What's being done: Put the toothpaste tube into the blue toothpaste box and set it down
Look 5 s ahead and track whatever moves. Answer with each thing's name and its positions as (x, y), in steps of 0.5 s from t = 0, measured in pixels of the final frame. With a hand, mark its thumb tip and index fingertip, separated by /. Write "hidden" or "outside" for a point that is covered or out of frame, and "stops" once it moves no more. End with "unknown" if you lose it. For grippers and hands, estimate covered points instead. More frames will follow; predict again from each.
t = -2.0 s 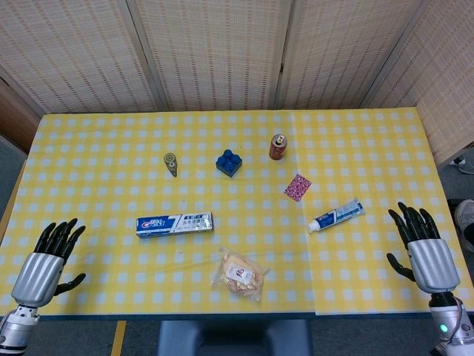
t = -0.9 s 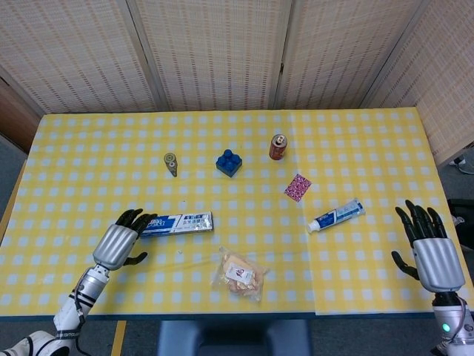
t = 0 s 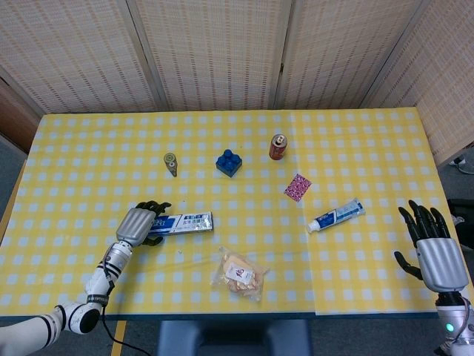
blue toothpaste box: (174, 225) (174, 224) (172, 220) (171, 224) (172, 229) (167, 225) (164, 222) stops
toothpaste tube: (336, 216) (336, 216) (336, 216) (336, 216) (336, 216) (336, 216) (336, 216) (335, 215) (332, 211) (326, 201) (319, 195)
left robot hand: (162, 238)/(170, 205) (160, 238)/(167, 211) (157, 237)/(161, 211) (156, 240)/(159, 214) (158, 247)/(161, 220) (153, 243)/(156, 216) (150, 241)/(153, 214) (148, 240)/(150, 213) stops
right robot hand: (396, 252)/(399, 208) (392, 257)/(394, 212) (389, 258)/(390, 214) (390, 248)/(382, 205) (374, 224)/(362, 194) (361, 223)/(349, 197) (355, 219)/(344, 196) (351, 217)/(341, 196) (348, 213)/(341, 194) (345, 206)/(343, 189) (332, 203)/(331, 185)

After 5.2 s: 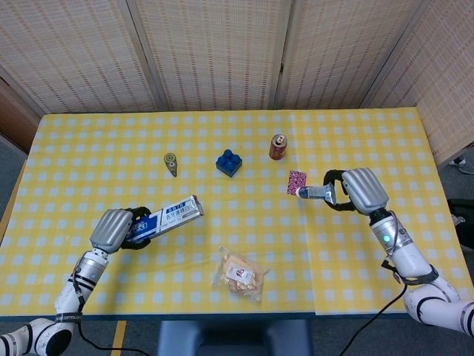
blue toothpaste box: (163, 221) (170, 220) (178, 222) (184, 222) (186, 220) (187, 219) (189, 220) (193, 219) (190, 213) stops
toothpaste tube: (316, 193) (286, 190) (254, 187) (227, 186) (213, 183) (211, 177) (216, 174) (220, 174) (218, 178) (210, 186) (205, 191)
left robot hand: (150, 240)/(150, 213) (158, 241)/(157, 213) (167, 244)/(165, 215) (174, 247)/(172, 215) (176, 248)/(173, 213) (175, 249)/(173, 212) (179, 250)/(175, 212) (184, 250)/(178, 212) (180, 248)/(176, 207) stops
right robot hand: (327, 201)/(326, 183) (295, 199)/(294, 176) (262, 196)/(261, 170) (234, 196)/(231, 168) (218, 192)/(216, 167) (216, 183)/(216, 158) (221, 175)/(223, 150) (228, 172)/(232, 148) (229, 179)/(233, 153) (226, 189)/(225, 162) (230, 195)/(222, 173)

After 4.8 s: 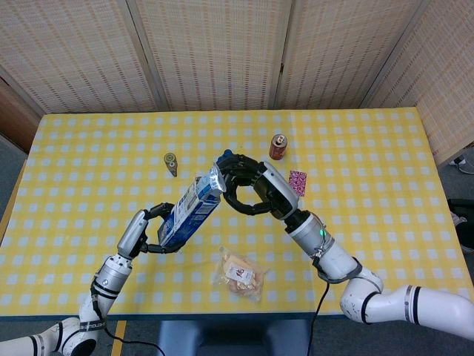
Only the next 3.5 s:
blue toothpaste box: (188, 214) (189, 212) (182, 214) (182, 226) (181, 237) (182, 243) stops
left robot hand: (180, 247)/(175, 206) (180, 245)/(173, 205) (173, 241)/(167, 207) (172, 248)/(169, 219) (169, 255)/(170, 228) (168, 258)/(173, 232) (163, 256)/(170, 220) (120, 249)/(118, 203)
right robot hand: (225, 194)/(219, 168) (238, 197)/(226, 181) (284, 207)/(276, 159) (323, 217)/(315, 174) (339, 221)/(331, 180) (340, 223)/(331, 181) (343, 225)/(335, 183) (359, 231)/(353, 189)

